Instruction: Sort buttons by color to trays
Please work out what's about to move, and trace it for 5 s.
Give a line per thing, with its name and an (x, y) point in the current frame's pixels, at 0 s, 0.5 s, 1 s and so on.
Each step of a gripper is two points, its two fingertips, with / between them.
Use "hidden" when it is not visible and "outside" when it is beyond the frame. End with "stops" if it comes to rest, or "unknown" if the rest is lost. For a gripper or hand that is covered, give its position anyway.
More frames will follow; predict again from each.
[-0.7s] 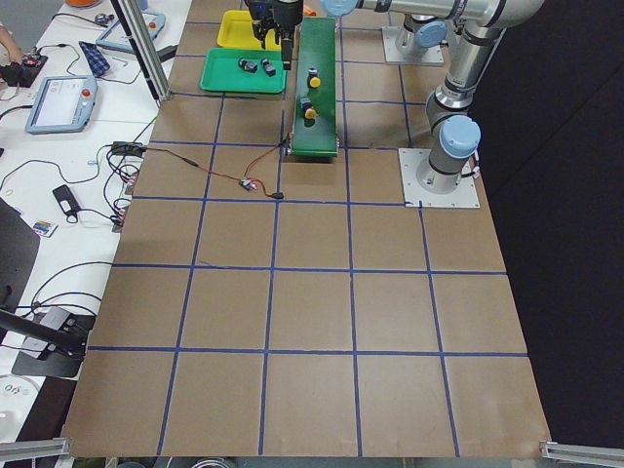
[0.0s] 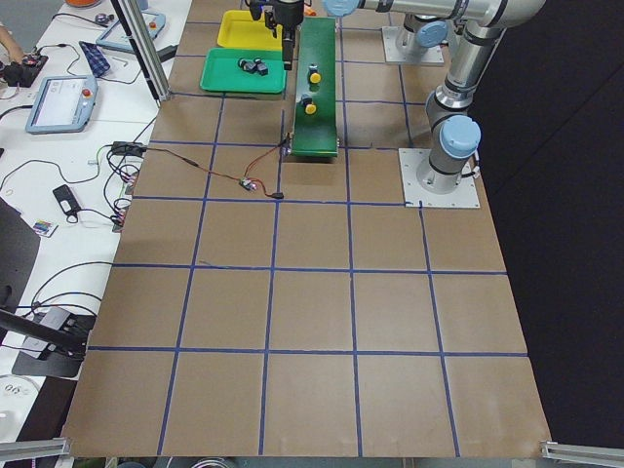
yellow push button: (314, 74) (314, 71) (314, 68) (308, 58) (300, 47) (292, 39) (281, 36) (272, 34) stops
yellow push button: (308, 104) (308, 101) (308, 97) (308, 94) (308, 91) (308, 88) (309, 85) (309, 82) (309, 79) (309, 77) (309, 74)
robot's right gripper: (277, 39)/(296, 32) (299, 51)/(318, 45) (306, 61)/(325, 55) (312, 65)/(328, 59) (307, 58)/(314, 56) (282, 37)/(288, 34) (271, 31)/(279, 26) (274, 30)/(289, 21) (290, 48)/(307, 40) (298, 61)/(317, 54) (303, 68)/(321, 61)

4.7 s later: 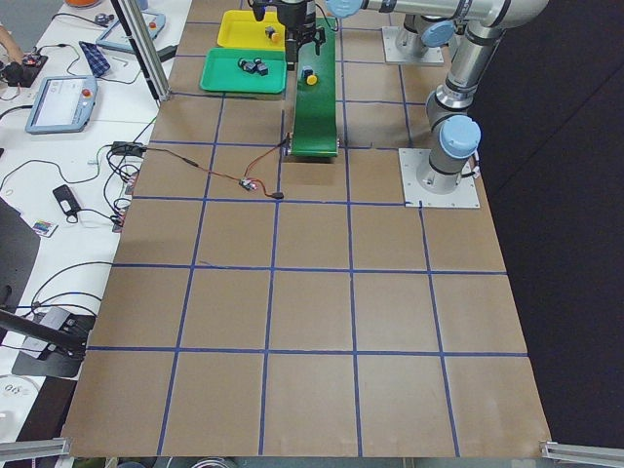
yellow push button: (309, 76) (308, 73) (308, 70) (301, 60) (280, 32) (282, 37) stops
robot's right gripper: (299, 63)/(318, 57) (306, 71)/(324, 65) (310, 74)/(317, 71) (294, 60)/(301, 58) (276, 30)/(282, 28) (275, 13)/(289, 9) outside outside outside outside outside

